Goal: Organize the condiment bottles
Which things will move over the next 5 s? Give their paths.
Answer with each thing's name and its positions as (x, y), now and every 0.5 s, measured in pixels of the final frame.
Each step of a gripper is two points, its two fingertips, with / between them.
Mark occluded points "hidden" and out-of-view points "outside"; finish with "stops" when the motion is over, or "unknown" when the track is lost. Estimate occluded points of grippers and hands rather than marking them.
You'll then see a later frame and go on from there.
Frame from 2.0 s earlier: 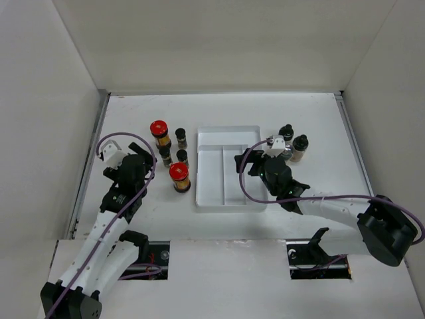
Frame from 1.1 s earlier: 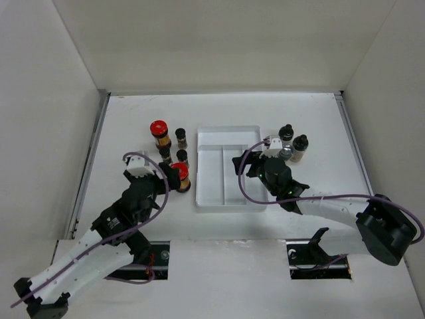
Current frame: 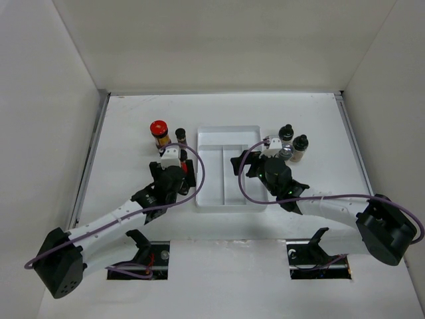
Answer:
red-lidded sauce jar with lid tab: (180, 177) (183, 174) (190, 161) (215, 143) (229, 133) (234, 130) stops
robot's left gripper: (167, 172)/(191, 171) (171, 172)/(189, 172) (177, 158)/(196, 160) (212, 132)/(230, 135) (224, 122)/(240, 125) (228, 124)/(246, 128) (196, 104)/(216, 103) (146, 131)/(167, 122) (150, 136)/(170, 129) (152, 133)/(167, 127) (147, 127)/(163, 121)
robot's right gripper: (232, 158)/(251, 156) (232, 158)/(251, 156) (239, 157)/(253, 155) (257, 149)/(259, 149) (258, 149)/(262, 149) (254, 149)/(267, 150) (257, 149)/(266, 150) (250, 152)/(267, 154) (248, 154)/(266, 156) stops

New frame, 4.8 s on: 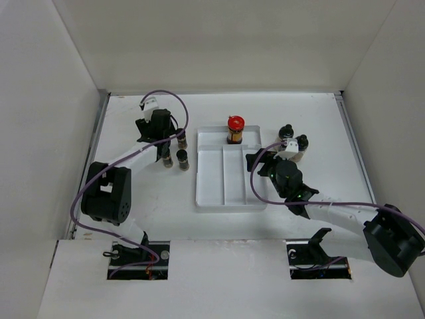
robot's left gripper: (150, 132)/(165, 126) (159, 106)/(176, 101) (201, 113)/(218, 113) (204, 122)/(221, 122) (204, 127)/(221, 127) (198, 112)/(217, 110) (169, 124)/(185, 121) (172, 135)/(186, 133) (174, 132)/(184, 131) (178, 120)/(188, 119) (198, 140)/(208, 140)

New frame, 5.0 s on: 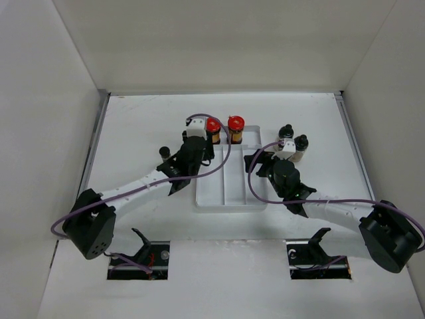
silver-lidded glass shaker: hidden hidden hidden hidden hidden (283, 158) (283, 158) (282, 158) (256, 148) (237, 148) (232, 151)
robot's left gripper: (200, 142)/(210, 142) (206, 150)/(216, 151) (203, 148)/(218, 150) (190, 139)/(207, 138) (177, 157)/(190, 155) (177, 162)/(190, 160) (182, 165)/(194, 163) stops
robot's right gripper: (245, 156)/(264, 157) (245, 156)/(264, 157) (245, 156)/(264, 157) (245, 156)/(264, 157) (253, 153)/(255, 153) (277, 143)/(299, 149) (275, 148)/(298, 153) (279, 144)/(295, 147) (261, 129)/(278, 131) (227, 139)/(243, 137) (221, 136)/(242, 134)

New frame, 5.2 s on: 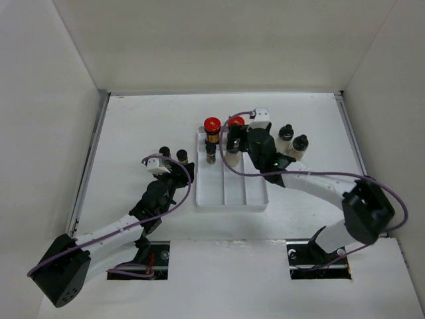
black-capped bottle of tan powder: (298, 148) (298, 148) (298, 148) (295, 146) (281, 146) (253, 149) (252, 152) stops
black-capped bottle of white powder: (284, 138) (284, 138) (284, 138) (284, 138) (284, 138) (284, 138) (284, 138) (284, 138) (284, 139) (281, 142) (269, 153)
robot's right gripper: (230, 133)/(252, 132) (293, 135)/(313, 144) (293, 143)/(311, 150) (296, 140)/(310, 145) (276, 136)/(292, 139) (249, 142)/(264, 143) (249, 136)/(269, 138) (277, 129)/(298, 135) (279, 130)/(294, 134) (282, 133)/(296, 136) (265, 148)/(280, 149)

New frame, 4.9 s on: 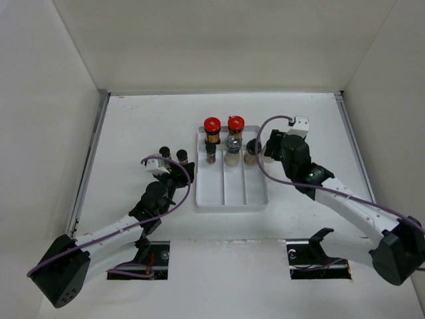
black-capped bottle of white powder: (271, 150) (257, 169) (253, 172) (253, 172) (252, 171) (252, 173) stops
robot's left gripper: (181, 164)/(192, 162) (181, 165)/(193, 162) (178, 165)/(192, 162) (176, 153)/(190, 149) (172, 156)/(189, 154) (173, 154)/(188, 152) (178, 152)/(189, 152) (194, 150)/(205, 150) (226, 161)/(236, 164) (230, 163)/(240, 165) (231, 161)/(242, 163)
robot's right gripper: (269, 141)/(284, 143) (251, 159)/(266, 159) (245, 163)/(266, 162) (265, 148)/(268, 148) (258, 158)/(273, 160) (257, 156)/(274, 159) (258, 155)/(276, 158) (262, 154)/(280, 158) (270, 152)/(288, 159) stops

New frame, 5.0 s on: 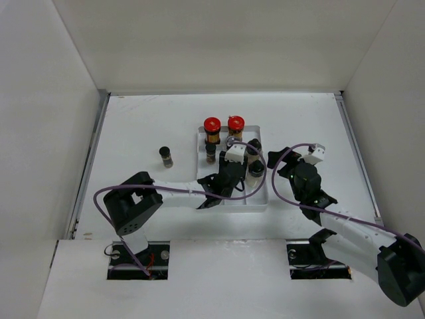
small black-capped spice bottle: (166, 157) (166, 157) (166, 157) (166, 157) hidden hidden hidden hidden hidden hidden (235, 187)
robot's left gripper: (231, 160)/(242, 163) (226, 157)/(241, 161) (223, 156)/(244, 161) (168, 146)/(188, 140) (154, 155)/(170, 149) (160, 152)/(170, 148) (187, 155)/(198, 155) (224, 176)/(234, 180) (232, 180)/(242, 184) (225, 172)/(248, 183) (173, 147)/(199, 143)

